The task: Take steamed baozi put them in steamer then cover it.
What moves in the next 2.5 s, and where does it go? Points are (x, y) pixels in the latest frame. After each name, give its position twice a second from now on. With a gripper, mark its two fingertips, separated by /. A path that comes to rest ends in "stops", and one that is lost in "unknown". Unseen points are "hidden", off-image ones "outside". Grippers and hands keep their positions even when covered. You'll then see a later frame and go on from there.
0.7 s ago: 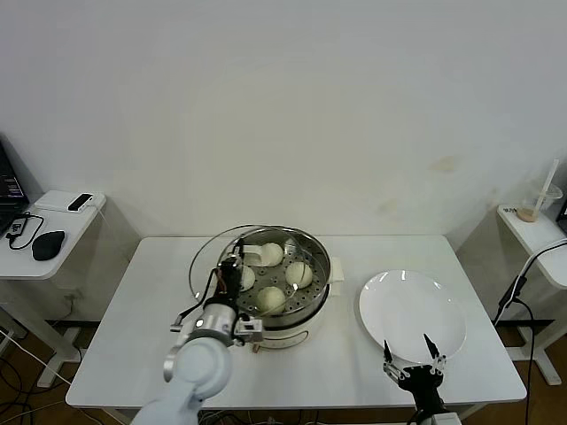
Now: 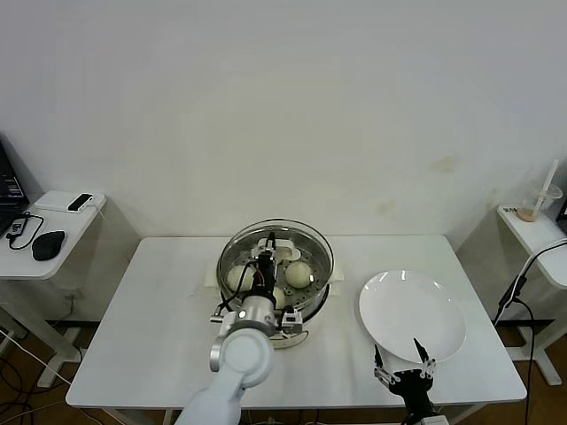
robot's left gripper: (272, 232)/(273, 235) (272, 236)/(272, 239) (273, 239)/(273, 241) (270, 234)/(273, 249) (253, 247)/(267, 273) (185, 285)/(226, 300)

